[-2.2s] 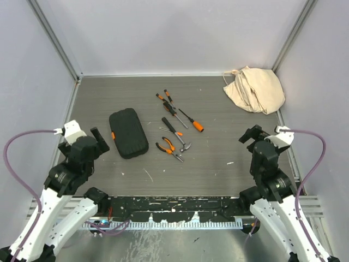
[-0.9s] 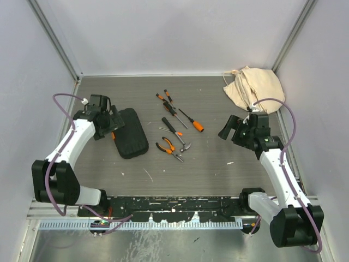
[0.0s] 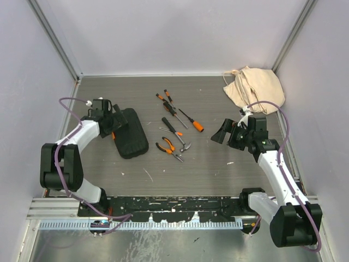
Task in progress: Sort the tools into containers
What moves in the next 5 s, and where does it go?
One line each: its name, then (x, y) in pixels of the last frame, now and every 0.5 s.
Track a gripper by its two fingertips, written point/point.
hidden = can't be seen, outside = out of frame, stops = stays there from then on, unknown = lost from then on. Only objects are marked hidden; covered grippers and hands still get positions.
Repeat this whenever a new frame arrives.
black tool case with orange latch: (129, 133) (135, 130) (154, 137) (174, 143) (174, 143) (174, 143) (175, 143) (179, 141) (185, 139) stops
orange and black pliers: (170, 149) (170, 149) (182, 152) (194, 156) (194, 156) (194, 156) (195, 156) (201, 153) (209, 148) (214, 146) (213, 147)
black-handled claw hammer: (176, 135) (176, 135) (187, 136) (198, 137) (198, 137) (198, 137) (199, 137) (202, 134) (205, 130) stops
orange-handled screwdriver: (192, 121) (192, 121) (195, 117) (197, 113) (198, 107) (198, 103) stops
thin metal tool with orange end: (171, 132) (171, 132) (185, 132) (199, 132) (199, 132) (199, 132) (199, 132) hidden hidden hidden hidden
robot's left gripper: (111, 132)/(126, 123) (119, 129)/(133, 121) (144, 132)/(158, 126) (155, 137)/(171, 131) (131, 125)/(147, 118) (125, 133)/(142, 127) (126, 136)/(143, 130) (126, 137)/(143, 131) (129, 138)/(145, 133) (140, 142)/(154, 134) (148, 145)/(161, 138)
robot's right gripper: (212, 138)/(227, 143) (211, 138)/(226, 143) (212, 139)/(226, 144) (213, 140)/(227, 145) (193, 148)/(208, 149) (188, 152)/(200, 152) (187, 149)/(199, 150) (194, 146)/(205, 145) (206, 137)/(218, 137) (197, 134)/(213, 132) (189, 137)/(205, 135)

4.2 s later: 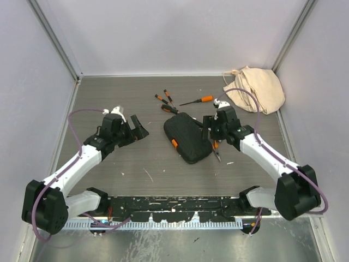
black tool case with orange latch: (188, 138) (187, 139) (187, 139) (183, 142) (182, 142) (182, 142) (182, 142) (183, 142) (186, 142) stops
robot's left gripper: (132, 139)/(147, 133) (148, 144)/(162, 136) (148, 145)/(162, 138) (148, 147)/(163, 140) (154, 145)/(166, 138) (149, 142)/(161, 135) (139, 145)/(152, 136) (141, 146)/(153, 138) (144, 147)/(156, 139) (147, 147)/(158, 139) (147, 146)/(158, 138)
robot's right gripper: (203, 134)/(218, 134) (193, 138)/(209, 137) (190, 137)/(205, 136) (192, 145)/(201, 149) (193, 145)/(207, 149) (183, 136)/(200, 134) (173, 143)/(191, 137) (173, 144)/(190, 137) (182, 137)/(197, 136) (184, 133)/(198, 134) (193, 136)/(208, 136)

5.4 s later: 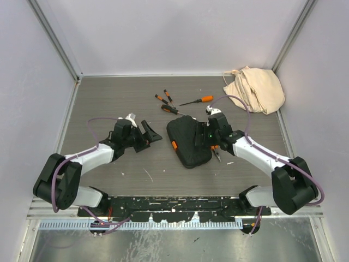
black tool case with orange latch: (189, 142) (183, 143) (177, 144) (176, 141) (173, 140) (171, 140) (172, 139) (177, 137) (182, 136) stops
robot's left gripper: (150, 145)/(161, 137) (158, 146)/(169, 139) (156, 150)/(166, 142) (163, 146)/(171, 139) (159, 146)/(169, 139) (158, 149)/(169, 142) (157, 145)/(169, 139) (164, 134)/(175, 128) (178, 131)/(188, 126) (175, 121)/(187, 120) (168, 126)/(183, 129)
robot's right gripper: (194, 141)/(208, 140) (193, 142)/(203, 144) (186, 147)/(193, 151) (185, 144)/(191, 147) (183, 142)/(189, 146) (181, 142)/(188, 146) (181, 141)/(187, 146) (185, 143)/(192, 147) (183, 156)/(190, 159) (186, 156)/(194, 159) (191, 148)/(200, 152)

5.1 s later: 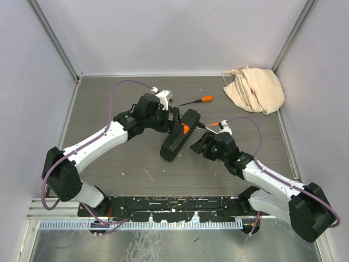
robot's left gripper: (168, 126)/(183, 129) (170, 121)/(186, 126) (168, 132)/(185, 141) (170, 141)/(187, 149) (179, 146)/(196, 154) (176, 146)/(193, 154) (157, 138)/(175, 141) (161, 139)/(178, 140) (163, 138)/(177, 139) (165, 138)/(177, 139) (166, 137)/(177, 138)
robot's right gripper: (192, 147)/(201, 151) (196, 144)/(207, 152) (201, 142)/(211, 151) (201, 141)/(211, 151) (197, 140)/(208, 149) (188, 134)/(197, 142) (194, 136)/(205, 144) (197, 141)/(206, 147) (197, 137)/(205, 141) (200, 137)/(207, 141) (213, 137)/(222, 140)

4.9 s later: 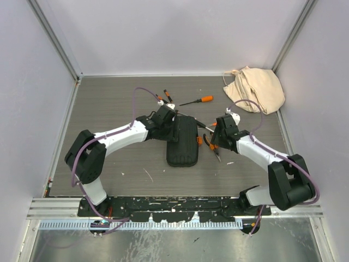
robot's right gripper: (213, 141)/(221, 144) (202, 139)/(212, 143) (199, 138)/(205, 143) (202, 142)/(205, 145) (201, 141)/(204, 144) (201, 141)/(201, 142) (202, 141)/(202, 141) (203, 140)/(203, 140) (202, 139)/(205, 142) (199, 140)/(202, 144) (198, 139)/(199, 141)

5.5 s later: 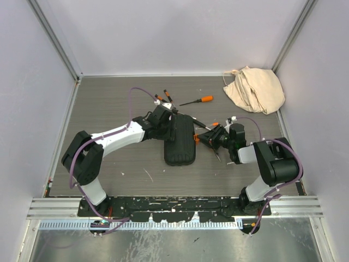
black tool case with orange latch: (179, 140) (179, 140) (179, 140) (179, 140) (183, 138) (179, 137) (173, 137) (169, 140) (166, 143) (164, 145) (165, 146)
robot's left gripper: (164, 137)/(174, 137) (164, 137)/(174, 137) (164, 137)/(174, 138) (164, 137)/(174, 138) (152, 133)/(167, 134) (122, 127)/(140, 126) (96, 135)/(118, 130) (96, 140)/(118, 136) (109, 145)/(129, 142) (120, 149)/(139, 147) (125, 152)/(143, 149)
robot's right gripper: (197, 136)/(199, 139) (197, 136)/(200, 141) (196, 137)/(197, 140) (196, 136)/(196, 138) (199, 131)/(201, 132) (188, 121)/(190, 122) (158, 124)/(163, 122) (146, 131)/(156, 126) (168, 128)/(178, 125) (177, 134)/(184, 132) (185, 145)/(191, 144)

